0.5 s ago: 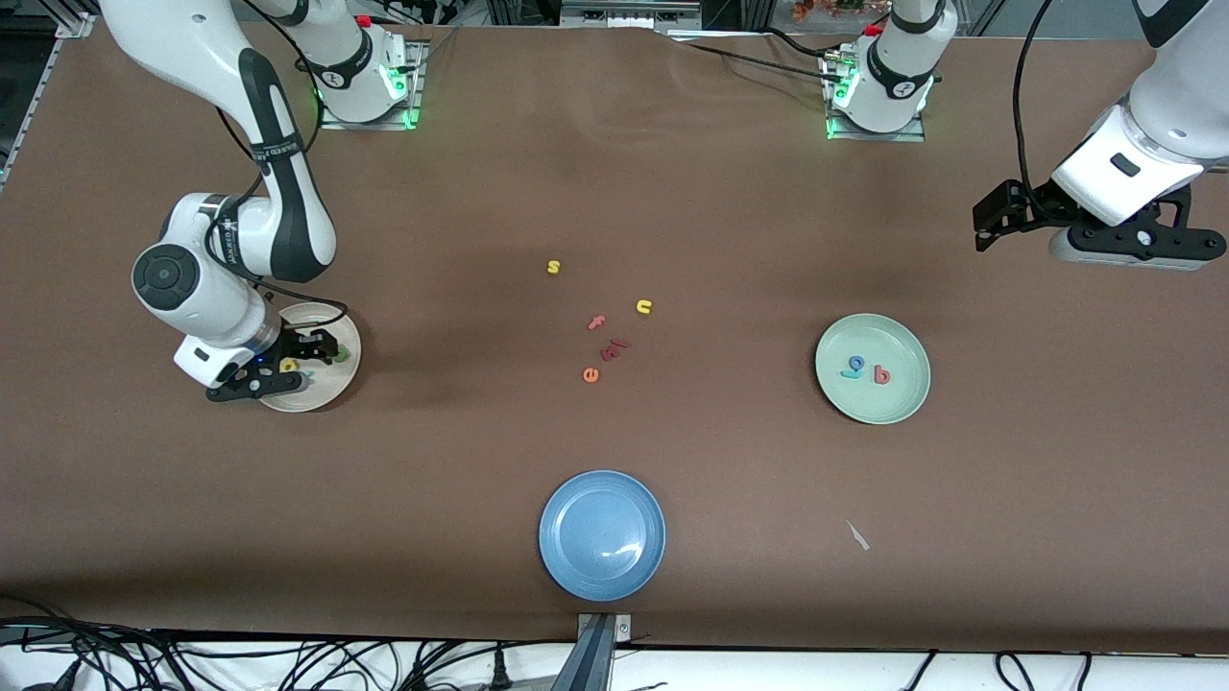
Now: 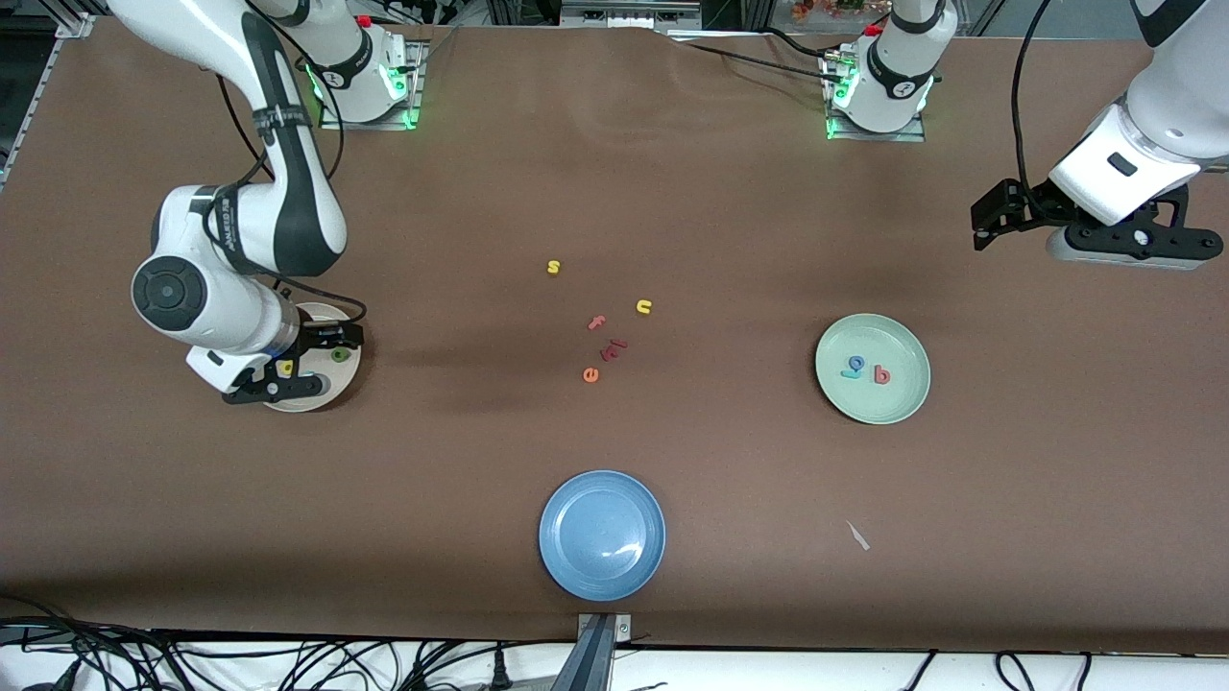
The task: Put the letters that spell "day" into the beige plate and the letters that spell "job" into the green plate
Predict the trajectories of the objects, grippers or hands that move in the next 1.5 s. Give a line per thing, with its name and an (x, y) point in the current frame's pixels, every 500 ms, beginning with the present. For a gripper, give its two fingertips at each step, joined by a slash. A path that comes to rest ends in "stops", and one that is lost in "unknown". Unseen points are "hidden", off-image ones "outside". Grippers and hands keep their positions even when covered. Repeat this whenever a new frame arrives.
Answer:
robot's right gripper: (293, 349)/(350, 343) (255, 286)/(322, 277) (169, 228)/(245, 225) (143, 225)/(218, 224)

